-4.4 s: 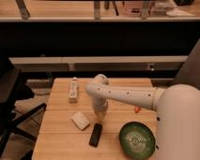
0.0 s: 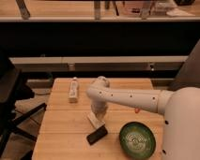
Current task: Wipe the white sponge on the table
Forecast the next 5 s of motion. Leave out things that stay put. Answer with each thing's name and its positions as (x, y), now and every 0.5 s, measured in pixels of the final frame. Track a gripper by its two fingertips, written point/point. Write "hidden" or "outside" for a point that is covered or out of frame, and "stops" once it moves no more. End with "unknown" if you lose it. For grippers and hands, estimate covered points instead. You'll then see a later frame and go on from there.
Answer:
white sponge: (96, 120) (96, 120) (96, 120) (96, 120) (96, 120) (96, 120) (96, 120) (96, 120) (96, 120) (98, 119) (101, 116)
robot's right gripper: (99, 117)/(98, 117) (100, 117)/(99, 117) (100, 118)/(99, 119) (105, 115)/(94, 120) (106, 113)/(88, 123) (105, 112)/(87, 124) (104, 115)/(87, 126) (104, 117)/(90, 127) (100, 121)/(95, 124) (98, 121)/(97, 122) (104, 117)/(103, 117)

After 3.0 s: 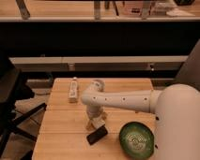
white sponge: (96, 120) (96, 120) (96, 120) (98, 119) (101, 116) (104, 116) (106, 115) (107, 114) (106, 114) (105, 113) (104, 111)
robot's right gripper: (104, 115)/(87, 126) (104, 117)/(90, 127) (100, 121)/(95, 124) (98, 121)/(97, 122) (104, 117)/(103, 117) (106, 117)/(104, 118) (108, 117)/(107, 118) (109, 115)/(108, 116) (108, 116)/(107, 117) (108, 115)/(107, 115) (107, 112)/(106, 113)

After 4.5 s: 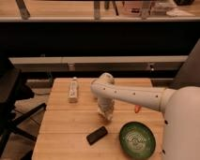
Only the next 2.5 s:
white sponge: (105, 113) (104, 111) (103, 110) (102, 110) stops
robot's right gripper: (108, 115)/(107, 115) (107, 112)/(106, 113) (107, 112)/(106, 113) (106, 112)/(105, 113) stops

